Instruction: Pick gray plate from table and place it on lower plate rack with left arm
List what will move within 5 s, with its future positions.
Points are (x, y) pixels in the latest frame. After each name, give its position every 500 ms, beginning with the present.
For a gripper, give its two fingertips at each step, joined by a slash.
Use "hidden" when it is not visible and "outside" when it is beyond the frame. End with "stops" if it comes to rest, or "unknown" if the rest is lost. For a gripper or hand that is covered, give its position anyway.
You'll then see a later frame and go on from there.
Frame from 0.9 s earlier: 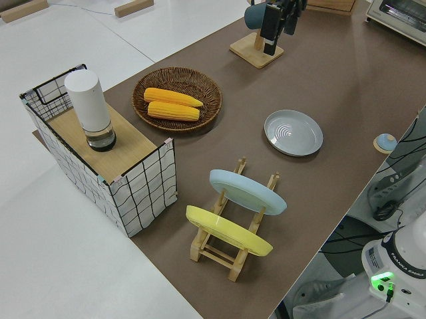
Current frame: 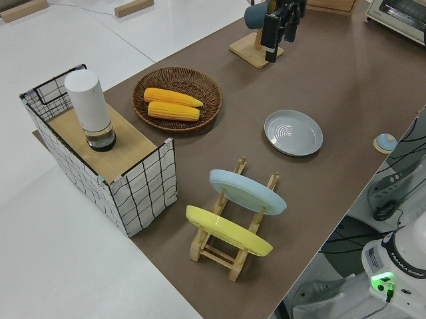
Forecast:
gray plate: (294, 133) (294, 133) (294, 133) (292, 131) (290, 130) (286, 129) (277, 132) (267, 135) (264, 142) (269, 154) (264, 158)
robot gripper: (271, 60)/(289, 41) (270, 99)/(286, 80) (268, 138)/(283, 120) (271, 141)/(281, 127) (273, 143)/(279, 135) (274, 143)/(276, 140) (269, 135)/(270, 132) (263, 127)/(264, 124) (264, 127)/(265, 125) (271, 139)/(272, 136) (267, 143)/(269, 138)

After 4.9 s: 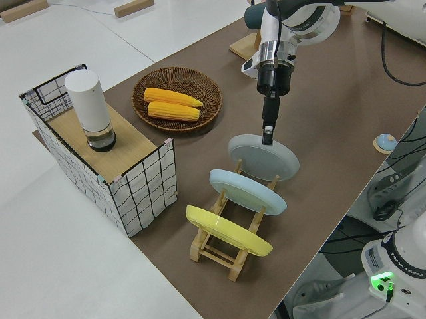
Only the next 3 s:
robot gripper: (267, 144)/(268, 140) (268, 137)/(271, 125) (269, 128)/(274, 107) (269, 92)/(274, 72) (268, 56)/(274, 37) (266, 49)/(281, 32) (265, 42)/(288, 26)

